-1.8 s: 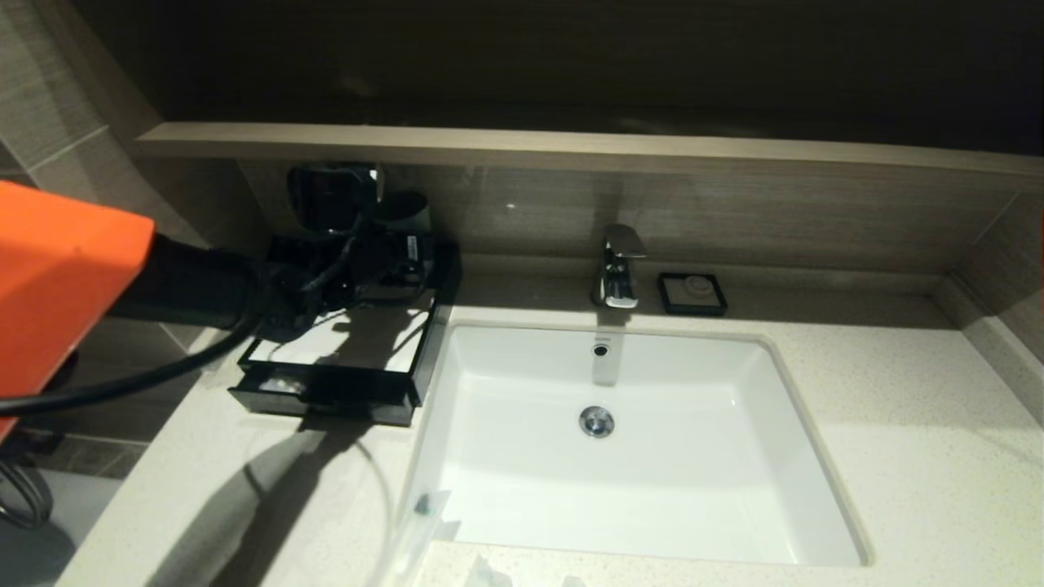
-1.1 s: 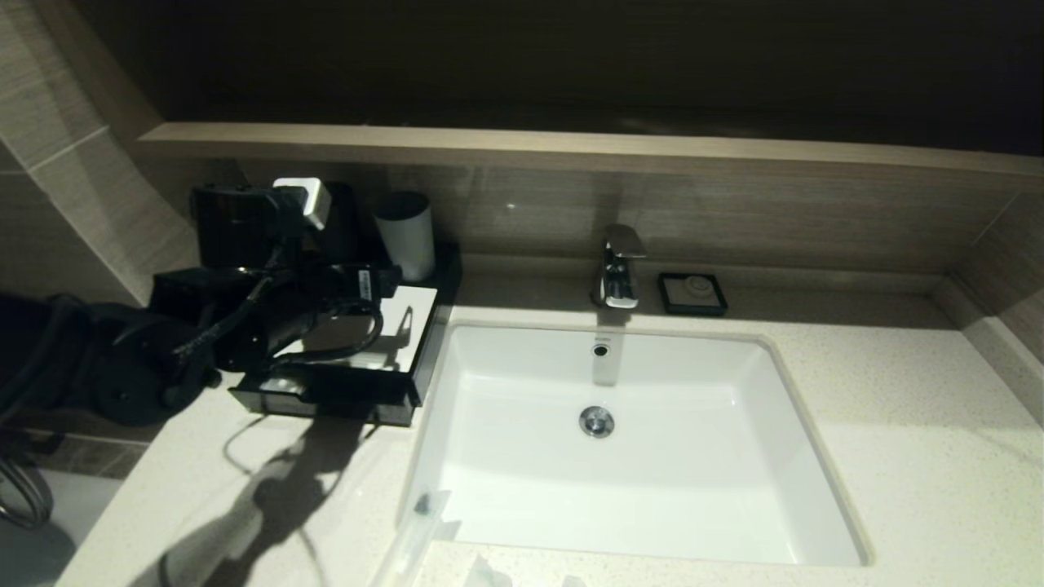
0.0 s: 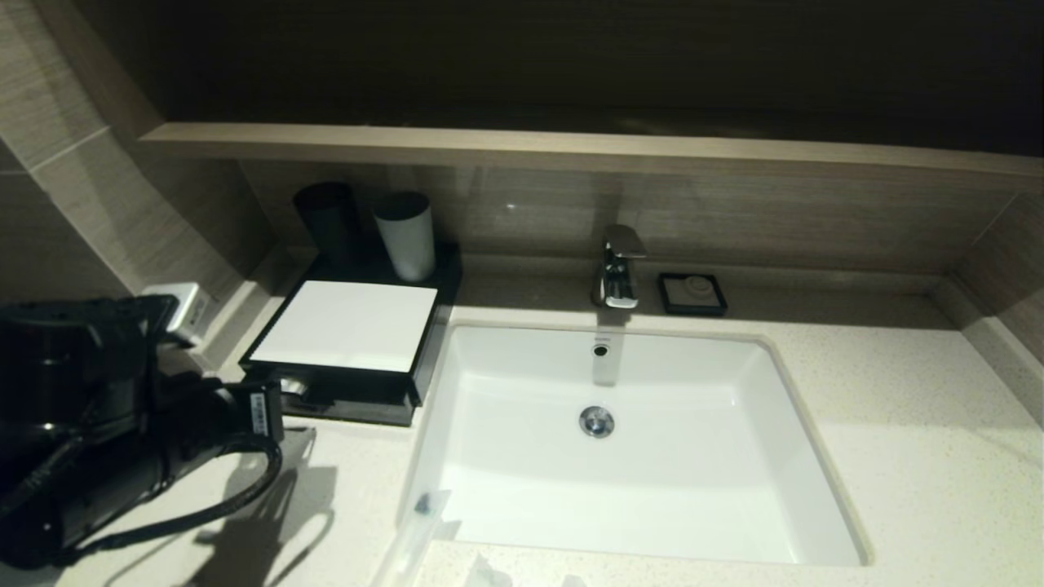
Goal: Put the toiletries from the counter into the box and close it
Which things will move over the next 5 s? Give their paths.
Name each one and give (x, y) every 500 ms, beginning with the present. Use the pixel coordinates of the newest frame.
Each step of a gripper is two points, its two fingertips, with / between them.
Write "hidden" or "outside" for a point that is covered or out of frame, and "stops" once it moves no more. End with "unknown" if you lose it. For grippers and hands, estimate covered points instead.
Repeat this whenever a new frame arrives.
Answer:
robot's left gripper: (269, 385)/(272, 385) (265, 415)/(268, 414) (276, 438)/(278, 438) (287, 442)/(289, 442) (302, 417)/(304, 417) (303, 420)/(305, 420) (306, 418)/(308, 417) (312, 413)/(315, 413) (316, 407)/(318, 407) stops

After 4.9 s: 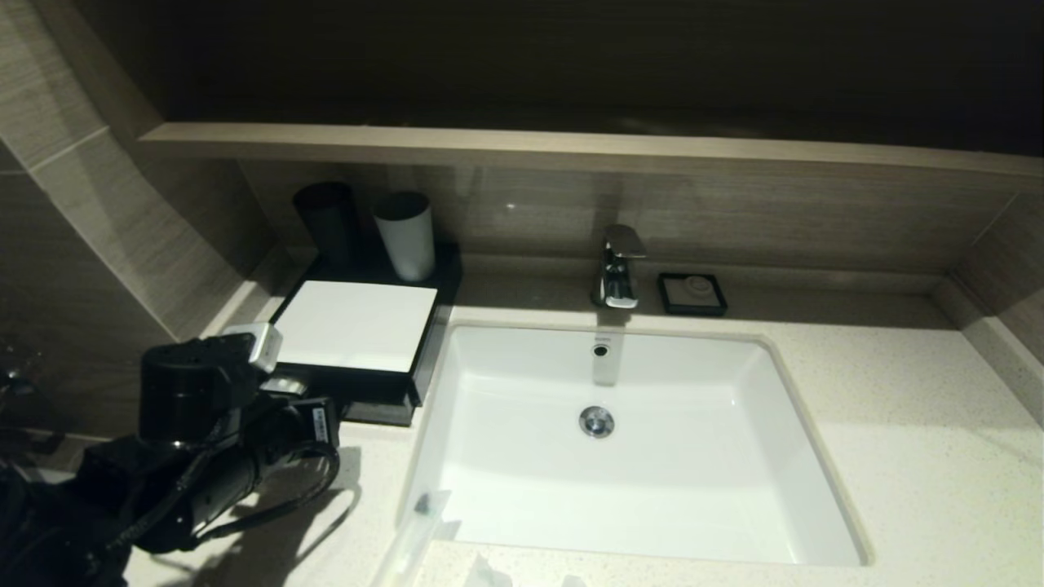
robot's left gripper: (319, 403)/(321, 403) (318, 403)/(320, 403) (319, 406)/(322, 406) (320, 404)/(322, 404) (308, 411)/(310, 411) (294, 425)/(296, 424) (296, 405)/(298, 404) (294, 410)/(296, 410) (291, 416)/(294, 416) (297, 431)/(299, 431) (298, 435)/(300, 435)

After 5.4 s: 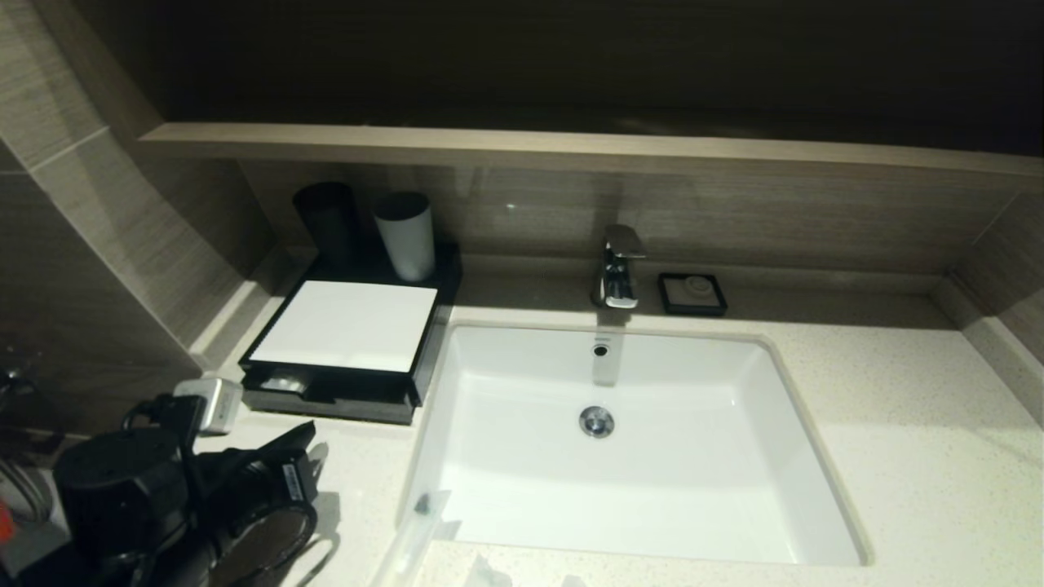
robot's left gripper: (306, 431)/(308, 431) (312, 423)/(314, 423) (308, 414)/(310, 414) (310, 413)/(312, 412) (314, 409)/(316, 409) (313, 409)/(315, 409) (313, 408)/(315, 408) (313, 405)/(315, 405) stops

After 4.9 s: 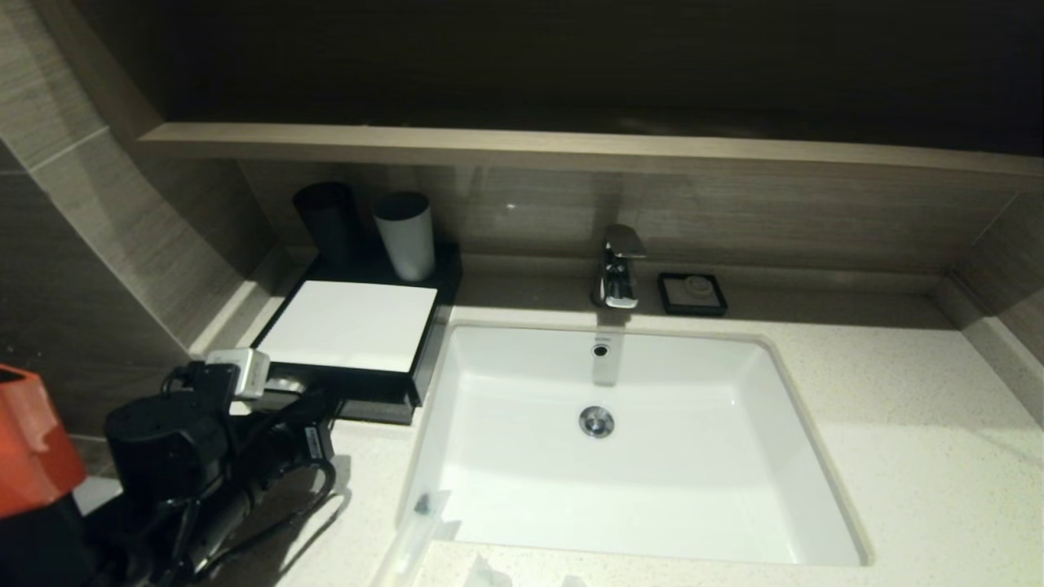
robot's left gripper: (316, 399)/(318, 399) (319, 395)/(321, 395) (321, 391)/(323, 391) (323, 391)/(325, 391) (321, 393)/(323, 393) (317, 400)/(319, 400) (310, 409)/(312, 409) (301, 419)/(303, 419) (299, 417)/(301, 417) (304, 409)/(306, 409) (307, 408)/(309, 408)

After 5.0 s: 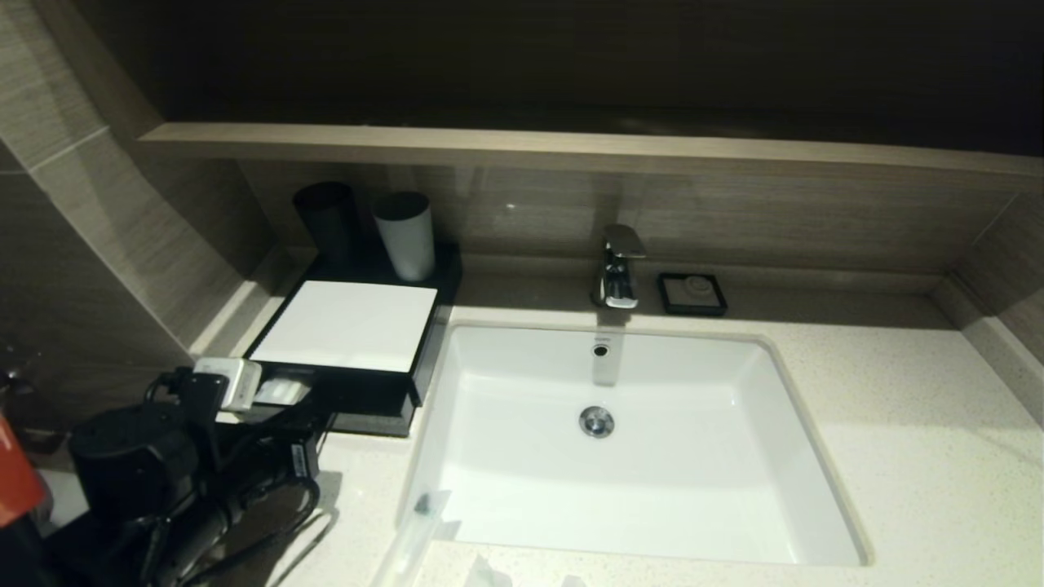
robot's left gripper: (307, 408)/(309, 408) (309, 409)/(311, 409) (313, 411)/(315, 411) (313, 413)/(316, 413) (310, 421)/(312, 422) (306, 432)/(308, 432) (304, 423)/(306, 423) (309, 413)/(311, 413) (315, 406)/(317, 406) (322, 400)/(324, 400) (327, 395)/(329, 395)

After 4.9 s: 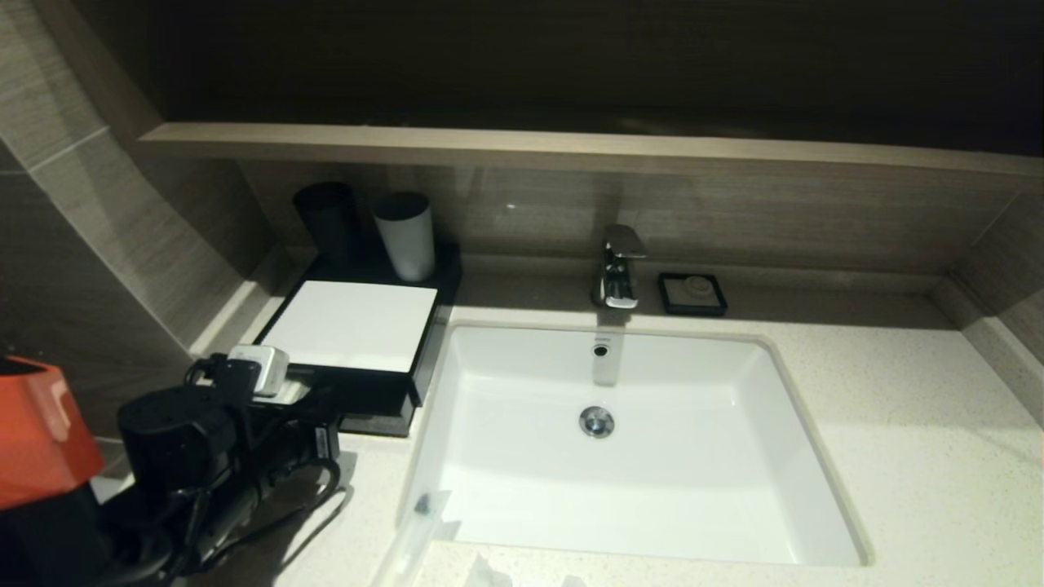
black box drawer: (331, 382) (331, 382) (331, 382) (328, 389) (324, 397) (318, 408) (314, 415) stops
robot's left gripper: (326, 395)/(328, 395) (328, 397)/(330, 397) (327, 400)/(329, 401) (323, 408)/(325, 408) (317, 419)/(319, 419) (311, 435)/(313, 436) (303, 443)/(305, 444) (300, 438)/(302, 439) (296, 424)/(298, 424) (280, 409)/(282, 409) (274, 396)/(277, 397)

